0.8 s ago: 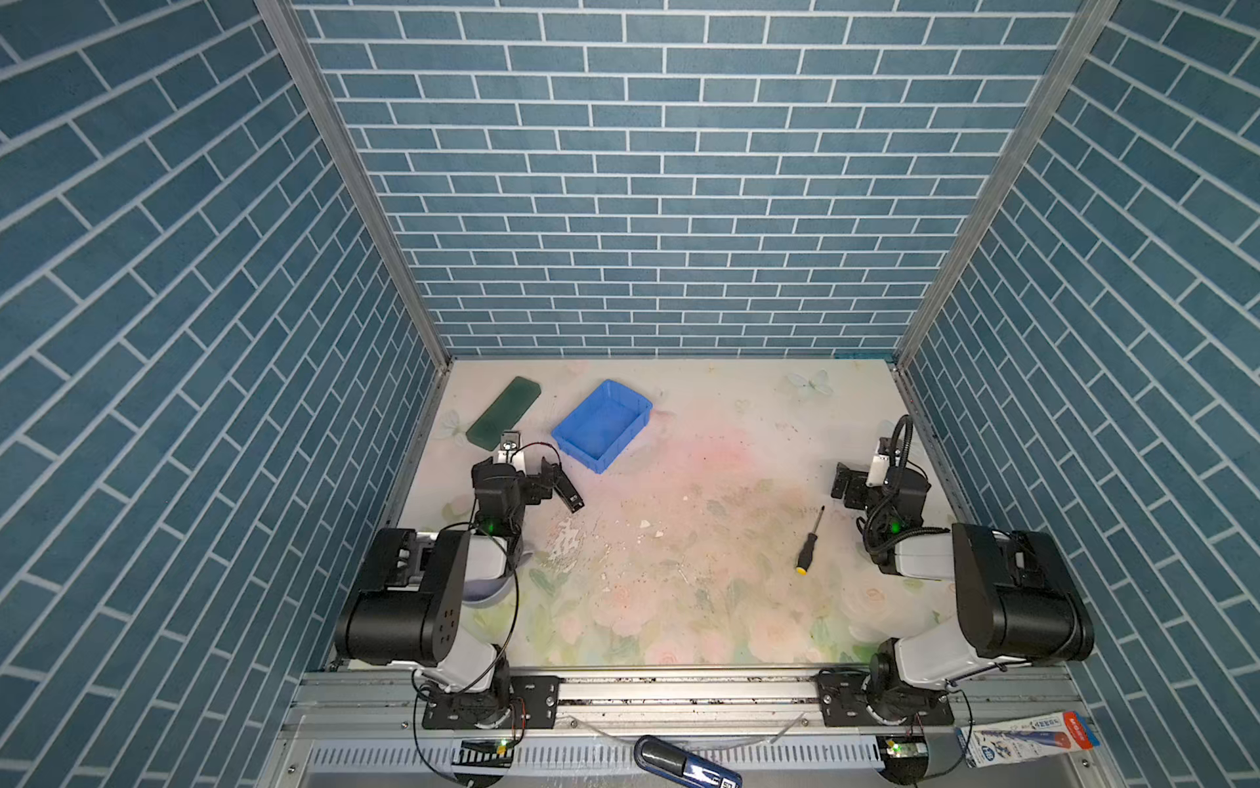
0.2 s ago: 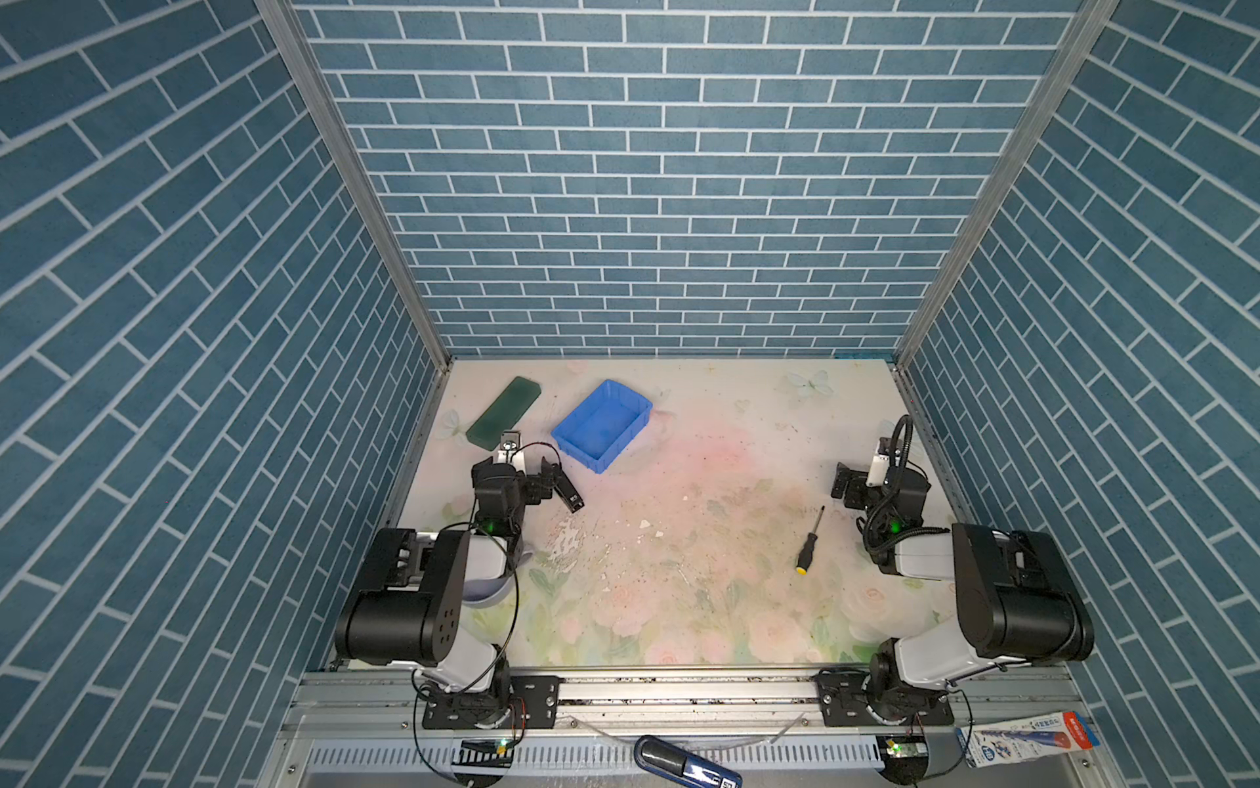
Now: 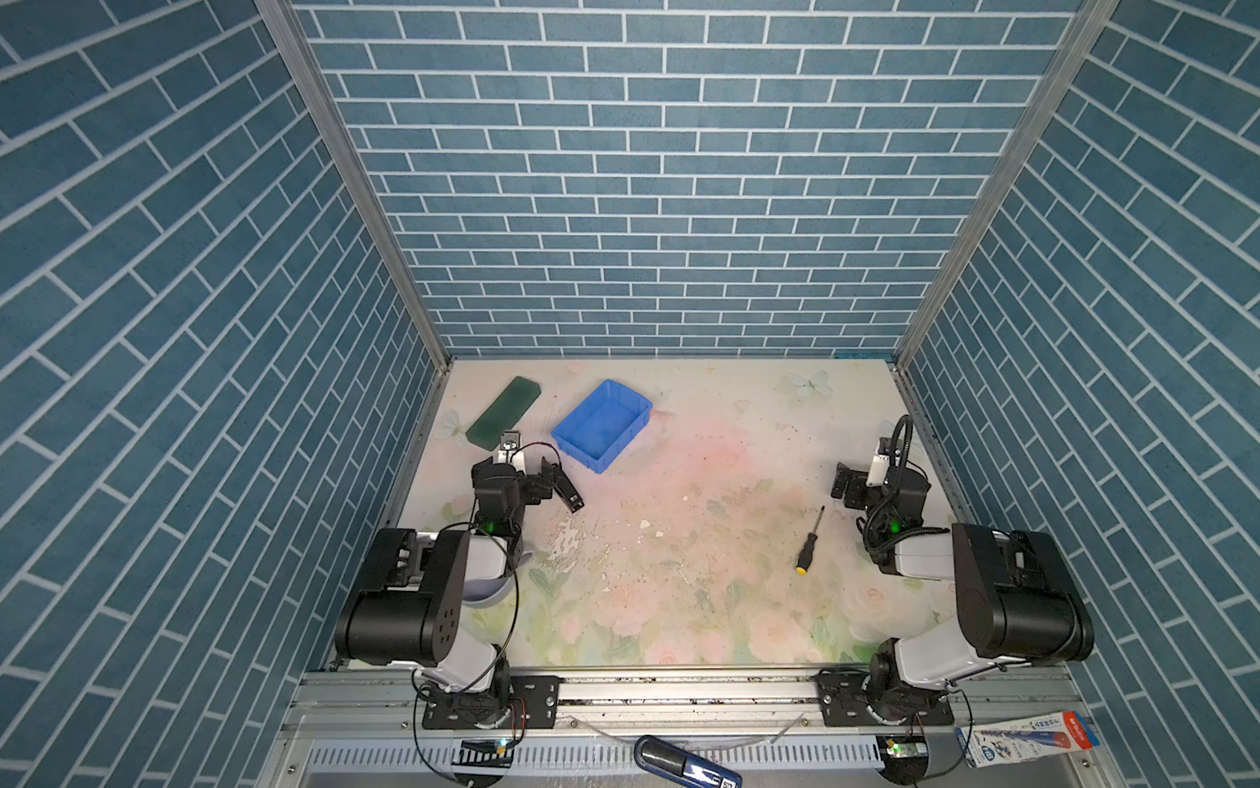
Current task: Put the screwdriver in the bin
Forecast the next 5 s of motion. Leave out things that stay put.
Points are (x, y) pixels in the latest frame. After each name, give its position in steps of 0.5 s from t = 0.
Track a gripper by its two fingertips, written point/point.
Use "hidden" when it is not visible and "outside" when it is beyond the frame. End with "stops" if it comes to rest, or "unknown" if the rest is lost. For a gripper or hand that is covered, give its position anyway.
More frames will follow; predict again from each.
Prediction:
black and yellow screwdriver: (809, 544) (809, 544) (809, 544) (809, 544) (809, 544) (808, 542) (808, 516) (796, 471) (771, 445) (758, 439) (749, 438)
left gripper: (484, 463)/(545, 461) (534, 441)/(594, 464) (670, 470)/(707, 519) (722, 497)/(749, 555) (748, 512)/(770, 575) (747, 512)/(770, 575) (727, 495)/(762, 548) (721, 472)/(763, 503) (736, 463)/(770, 481) (743, 463)/(766, 476) (740, 464)/(755, 471)
right gripper: (833, 492)/(839, 465) (844, 475)/(851, 446) (818, 489)/(829, 459) (804, 511)/(829, 509) (797, 524)/(829, 539) (800, 527)/(822, 537) (803, 507)/(817, 511) (790, 468)/(800, 459) (768, 443)/(772, 426) (759, 437)/(758, 421) (759, 458)/(749, 426)

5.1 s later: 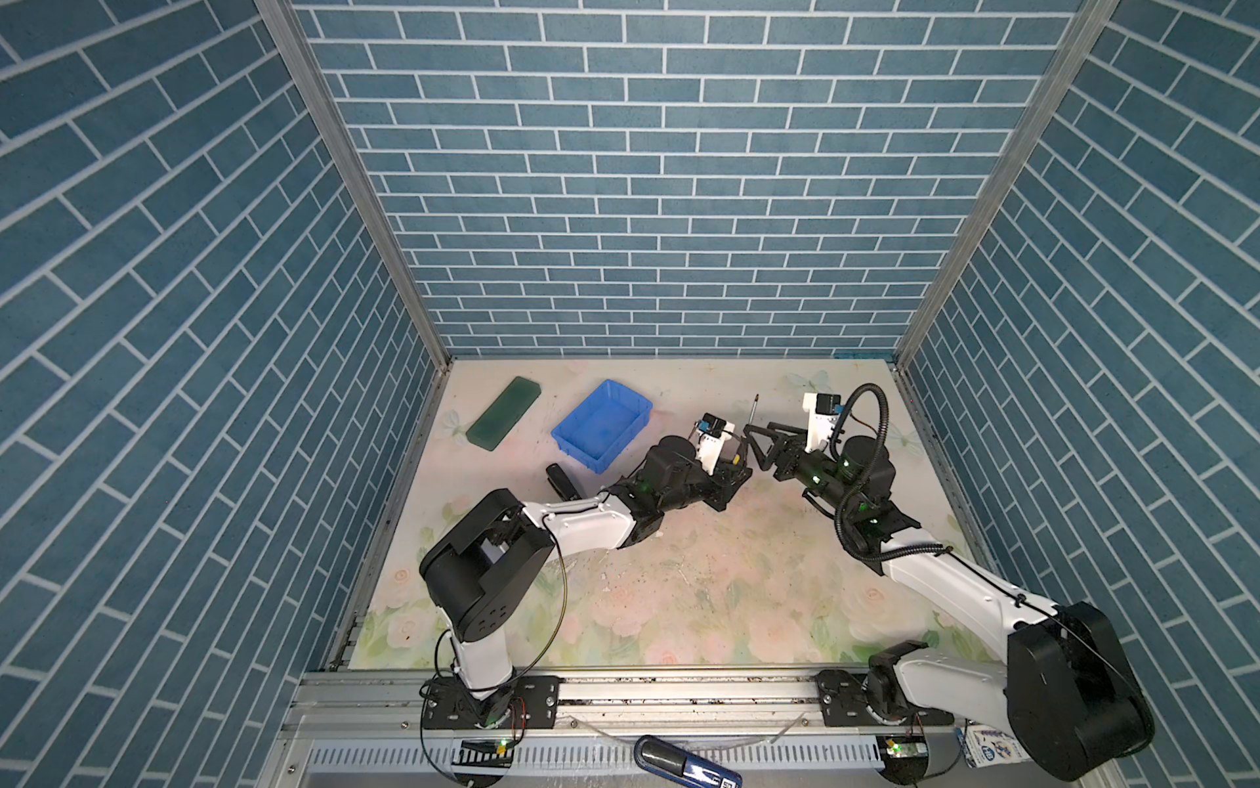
black and yellow screwdriver: (746, 437) (674, 413) (619, 412) (603, 420) stops
left gripper: (736, 463)/(752, 471) (662, 439)/(676, 443) (607, 419)/(616, 427) (590, 422)/(598, 432) (587, 426)/(598, 438) (585, 421)/(598, 436) (579, 420)/(606, 432) (535, 461)/(583, 469) (492, 481)/(557, 487) (487, 467)/(551, 468) (481, 466)/(544, 465)
right gripper: (760, 467)/(746, 427) (741, 485)/(722, 446) (714, 488)/(691, 449) (708, 489)/(685, 449) (710, 489)/(687, 449) (711, 489)/(689, 449) (718, 484)/(699, 442) (782, 477)/(776, 432) (825, 518)/(829, 485) (828, 506)/(833, 475) (830, 499)/(836, 469)

